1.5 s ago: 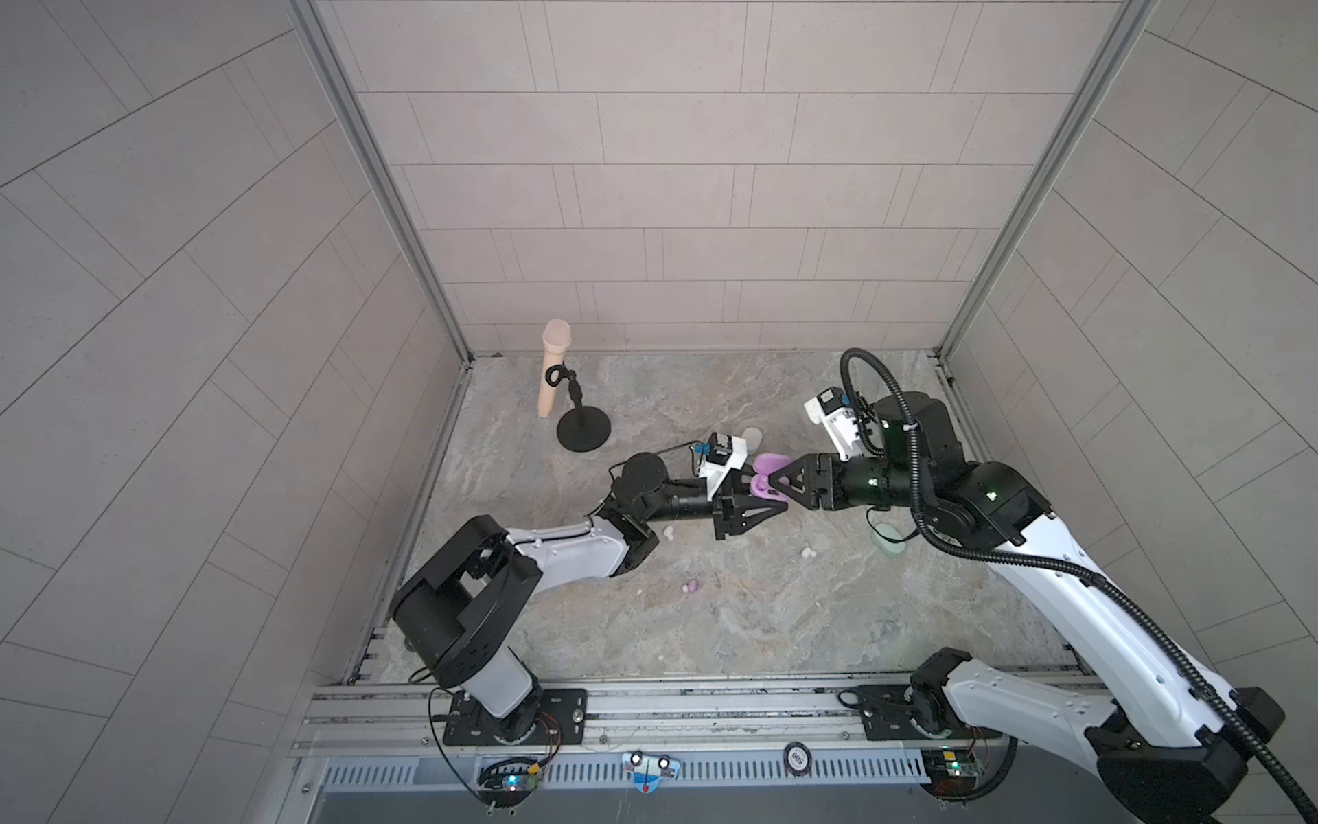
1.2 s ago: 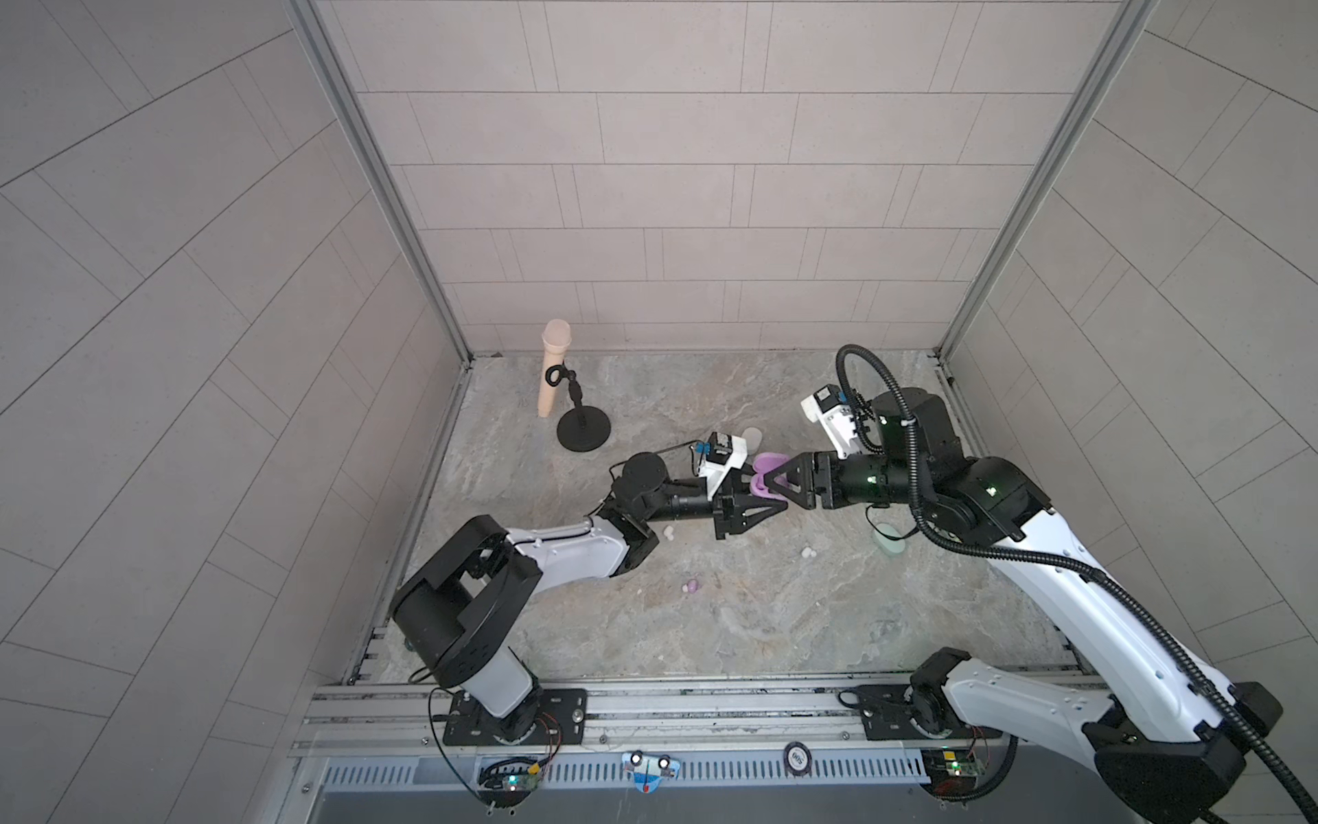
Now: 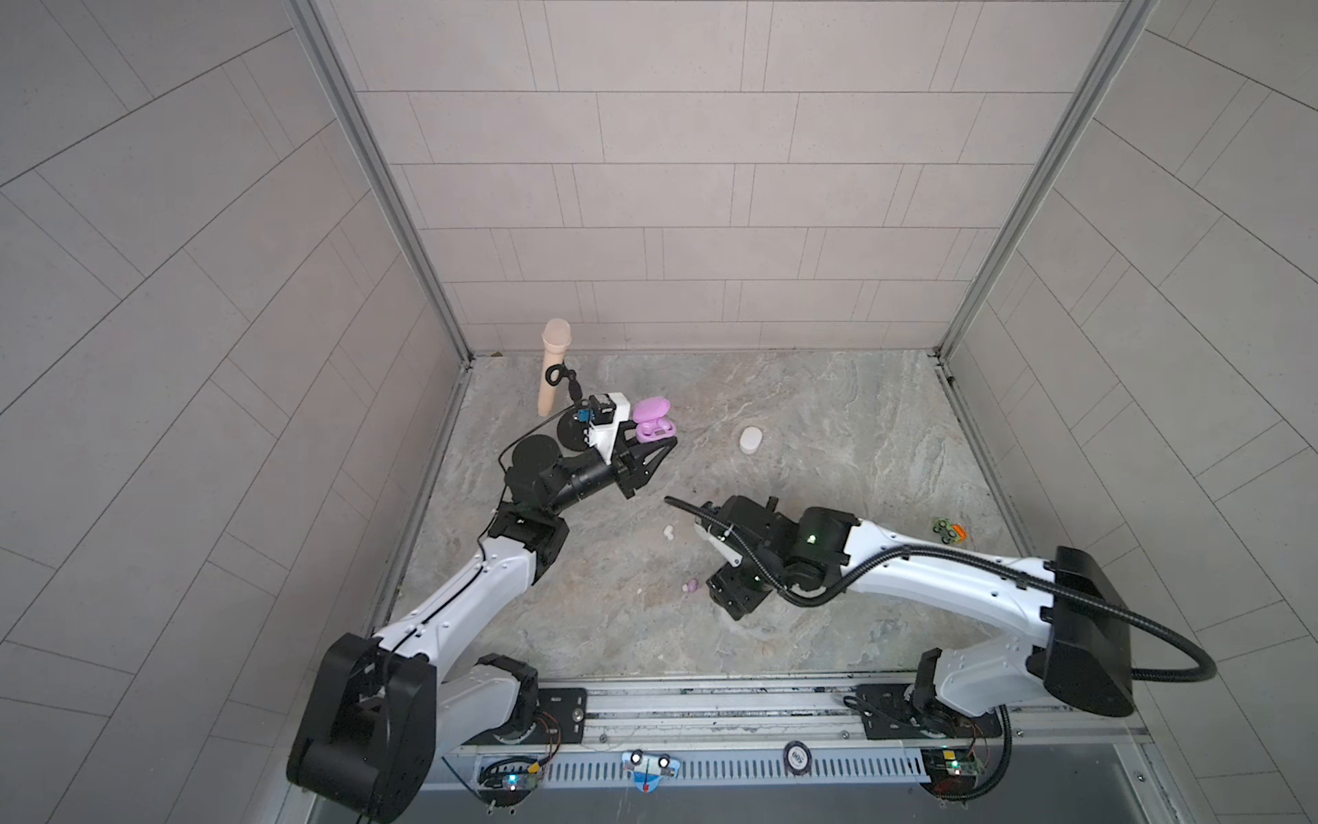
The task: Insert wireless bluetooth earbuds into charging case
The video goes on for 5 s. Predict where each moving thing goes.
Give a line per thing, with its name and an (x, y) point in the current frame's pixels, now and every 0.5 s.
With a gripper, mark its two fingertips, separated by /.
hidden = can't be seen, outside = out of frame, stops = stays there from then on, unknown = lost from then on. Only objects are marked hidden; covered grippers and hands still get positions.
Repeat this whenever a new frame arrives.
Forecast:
right gripper: (725, 610)/(711, 587) (716, 605)/(700, 584) (707, 600)/(690, 581) (715, 588)/(699, 572) (717, 587)/(702, 569) (710, 593)/(692, 571) (714, 585)/(697, 564) (704, 592)/(686, 570) (717, 576)/(698, 554) (732, 564)/(714, 539) (728, 564)/(711, 537)

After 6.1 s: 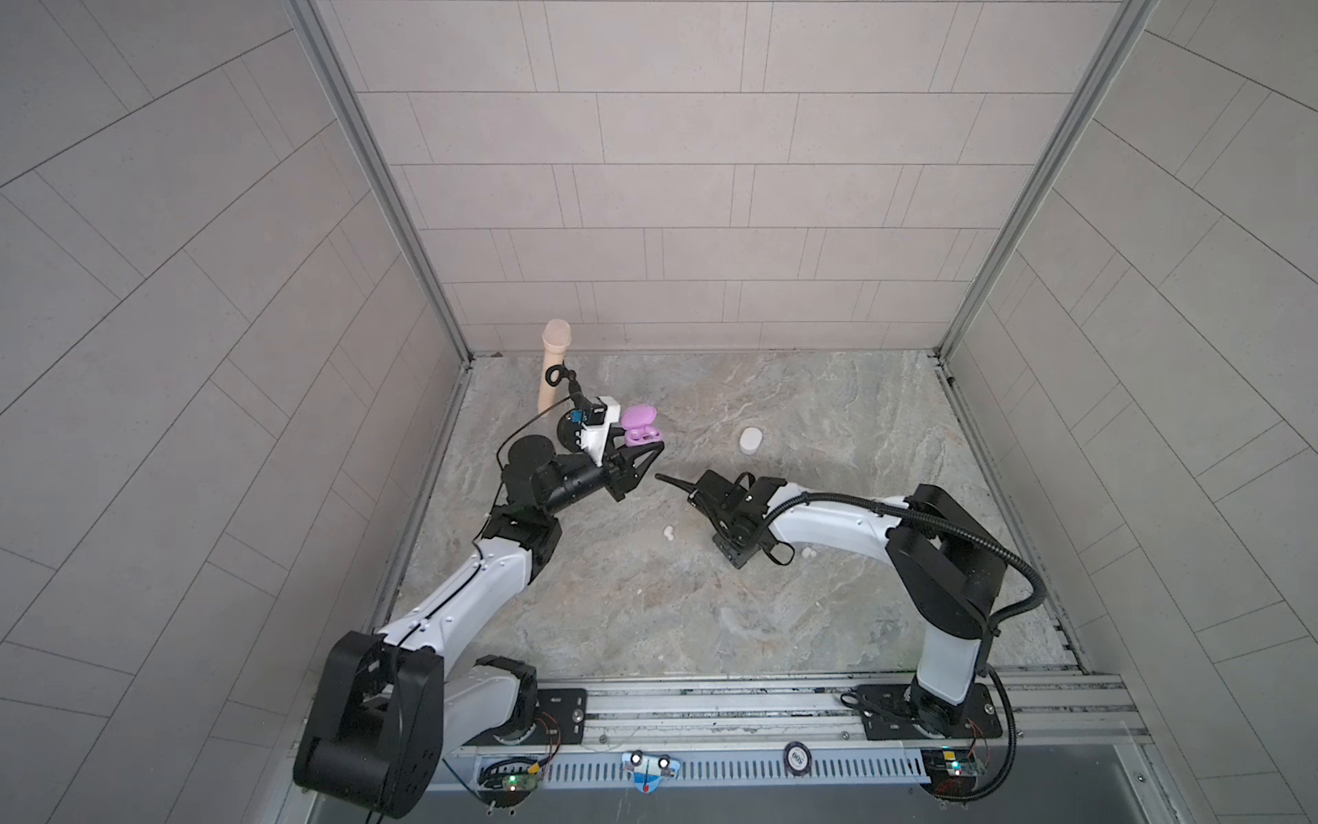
purple charging case: (640, 424) (640, 426) (640, 424) (640, 424) (640, 424) (640, 424) (650, 427) (680, 437) (721, 452) (736, 453) (746, 450)
left gripper: (665, 443)/(640, 431) (665, 444)/(640, 432) (665, 444)/(640, 431) (665, 445)/(640, 431) (665, 445)/(640, 431) (665, 445)/(640, 431) (675, 448)/(650, 433) (703, 459)/(680, 443) (742, 477)/(723, 457) (756, 479)/(738, 458) (764, 478)/(746, 456)
right gripper: (735, 564)/(717, 542) (729, 554)/(715, 524) (716, 549)/(712, 519) (710, 550)/(706, 523) (708, 550)/(704, 525) (708, 550)/(704, 529) (718, 546)/(714, 531) (736, 512)/(733, 501) (758, 458)/(757, 451) (751, 449)/(751, 443) (738, 453)/(738, 446)

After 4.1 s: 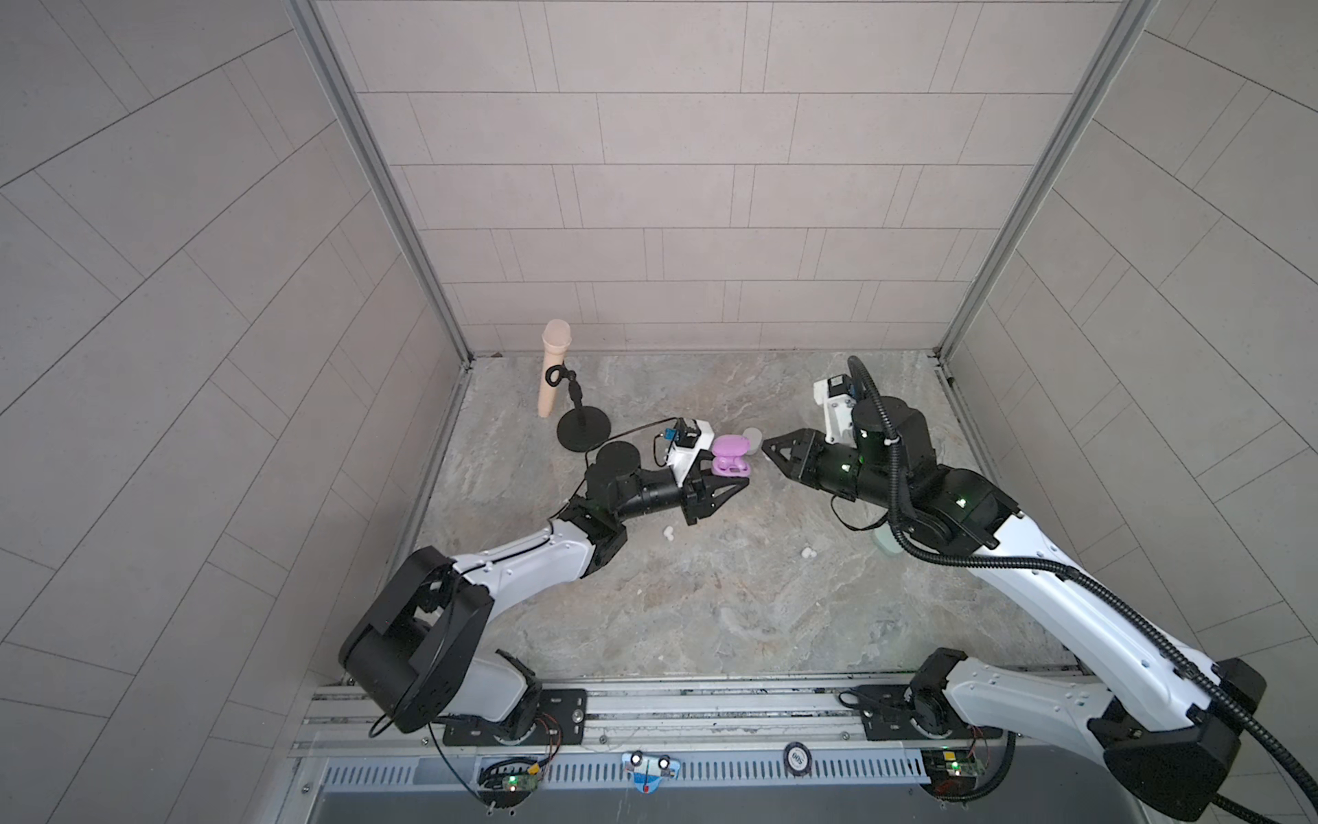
left gripper: (750, 480)/(731, 459) (758, 479)/(739, 457) (766, 478)/(748, 455) (766, 479)/(749, 457) (767, 478)/(750, 456) (768, 477)/(749, 456) (766, 483)/(746, 460) (764, 488)/(743, 463) (762, 488)/(743, 463) (762, 490)/(741, 461) (753, 508)/(725, 467)
right gripper: (762, 447)/(762, 441) (749, 450)/(749, 444) (735, 453)/(735, 447) (735, 453)/(735, 447) (746, 446)/(746, 440) (758, 440)/(758, 433) (749, 456)/(749, 446) (739, 472)/(739, 459) (725, 476)/(725, 457) (723, 476)/(723, 459) (768, 480)/(767, 464)

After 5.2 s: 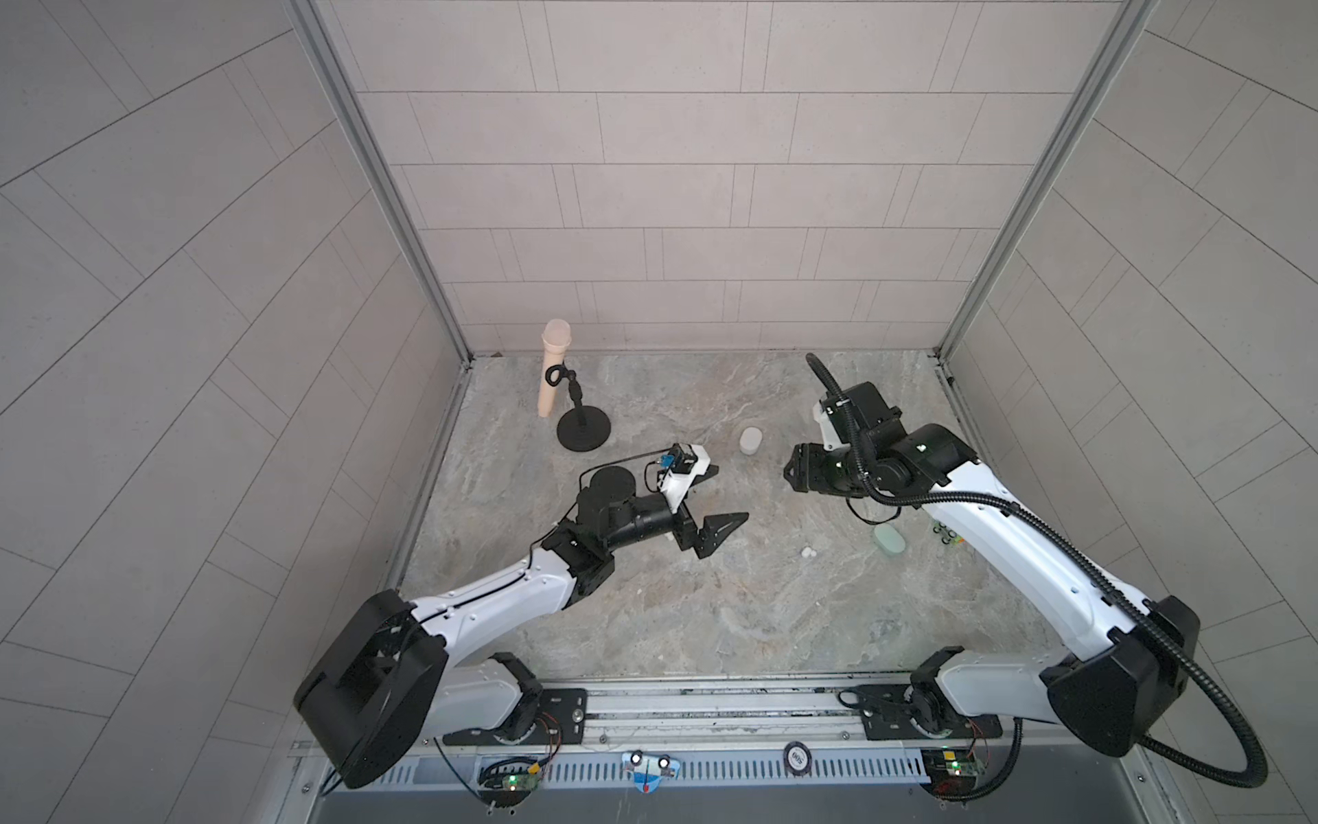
left gripper: (750, 515)/(719, 470) (728, 505)/(695, 466) (707, 496)/(671, 463) (686, 486)/(647, 459) (693, 489)/(654, 459) (692, 489)/(653, 459) (690, 487)/(650, 456) (690, 483)/(649, 454) (690, 482)/(649, 453) (686, 479)/(642, 451) (679, 475)/(632, 451)
right gripper: (787, 482)/(785, 466) (804, 476)/(803, 456) (821, 470)/(822, 446) (838, 463)/(840, 437) (778, 438)/(780, 412) (739, 429)/(741, 404) (717, 434)/(718, 409) (718, 438)/(717, 411) (712, 442)/(710, 415) (696, 457)/(693, 431) (701, 468)/(694, 441)

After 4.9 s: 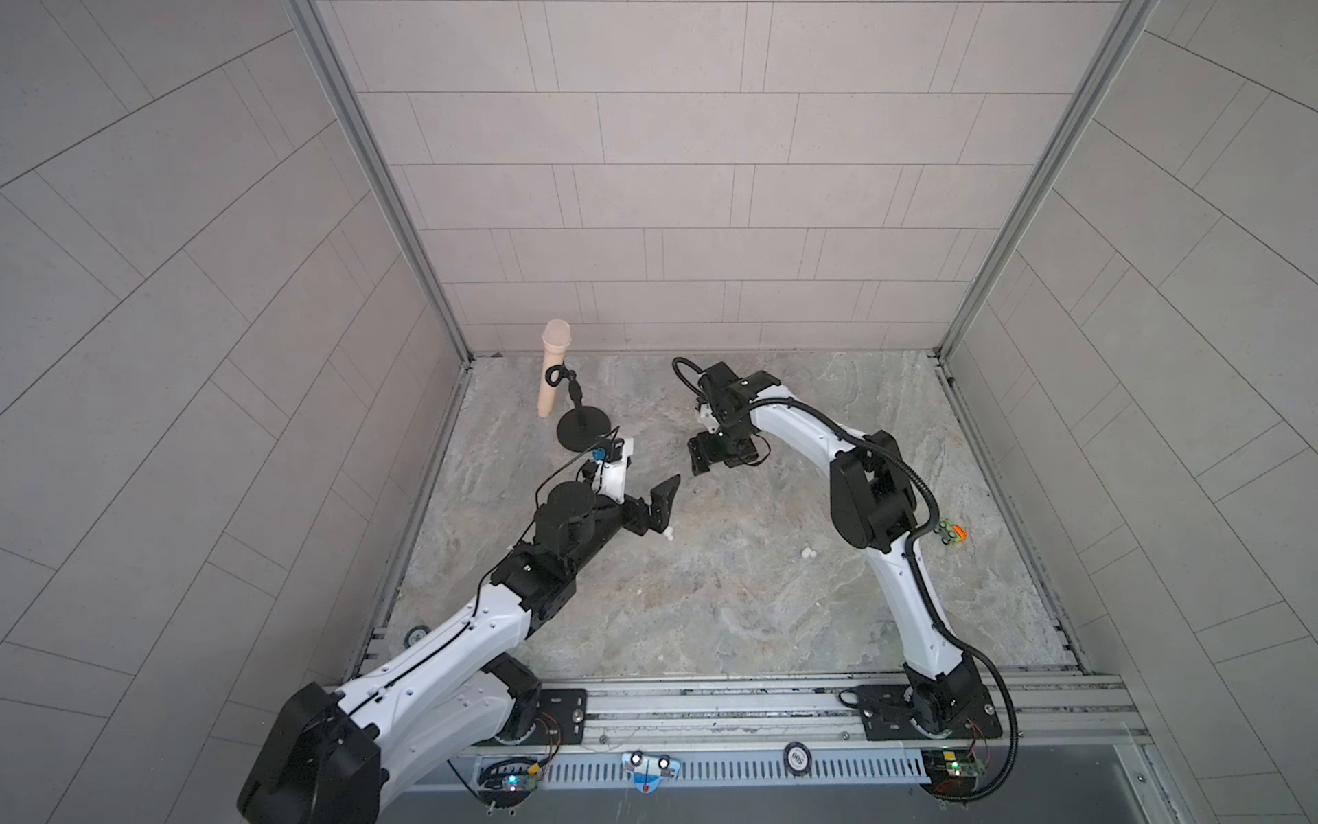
white charging case: hidden (741, 439) (734, 442) (717, 452) (702, 470) hidden (711, 453) stops
right gripper: (696, 474)/(688, 447) (723, 443)/(719, 416) (710, 441)/(708, 415) (692, 455)/(690, 428) (686, 478)/(677, 454) (705, 478)/(687, 457) (720, 464)/(702, 439) (702, 452)/(687, 427) stops

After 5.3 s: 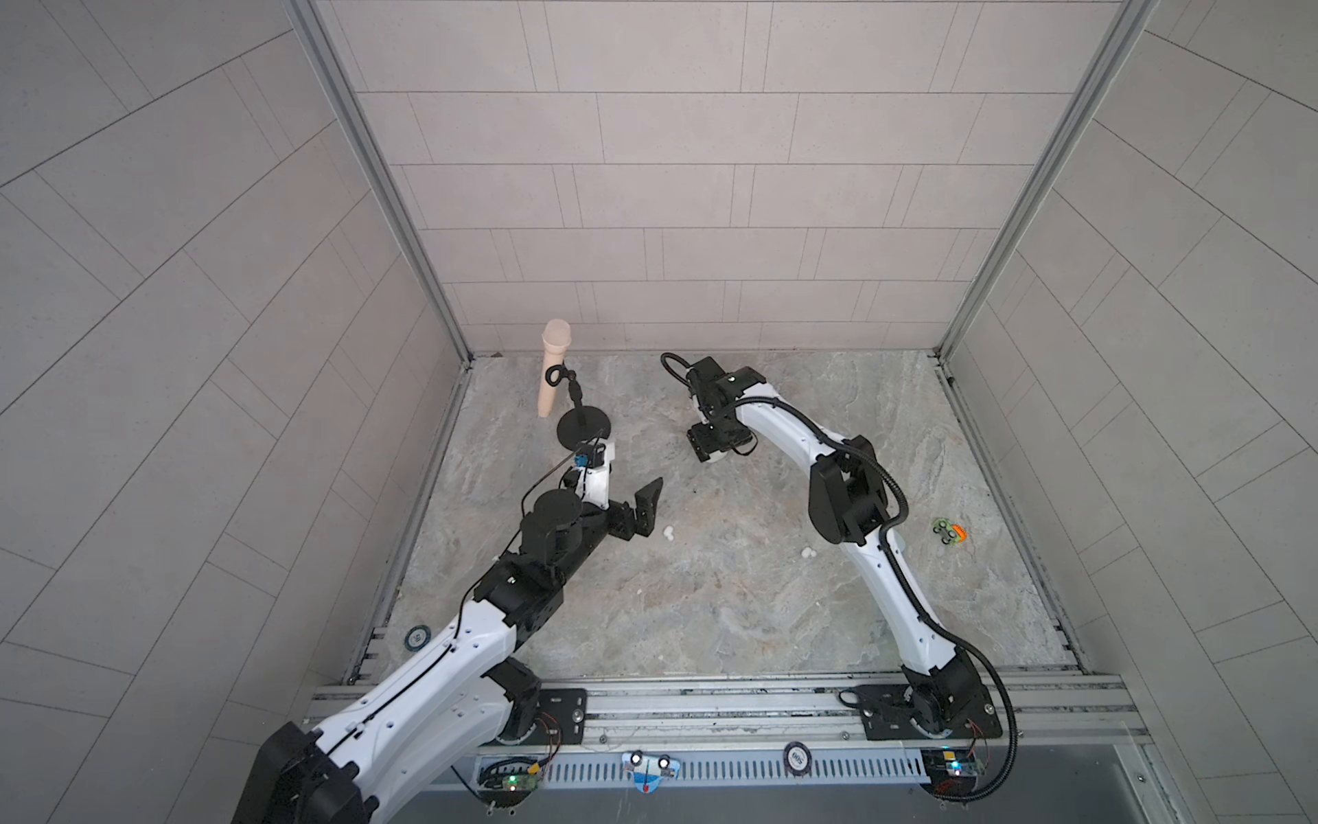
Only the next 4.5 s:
left gripper: (663, 478)/(614, 451) (663, 478)/(614, 451) (663, 478)/(614, 451) (663, 478)/(614, 451) (663, 478)/(614, 451) (688, 500)/(650, 466) (734, 527)/(705, 485) (775, 538)/(748, 493) (796, 538)/(772, 494) (796, 533)/(778, 499)
right gripper: (702, 461)/(688, 435) (702, 461)/(688, 435) (702, 461)/(688, 435) (704, 460)/(690, 433) (704, 459)/(692, 433) (726, 456)/(714, 430) (746, 485)/(736, 459) (761, 513)/(752, 491) (774, 522)/(764, 502) (776, 523)/(766, 503)

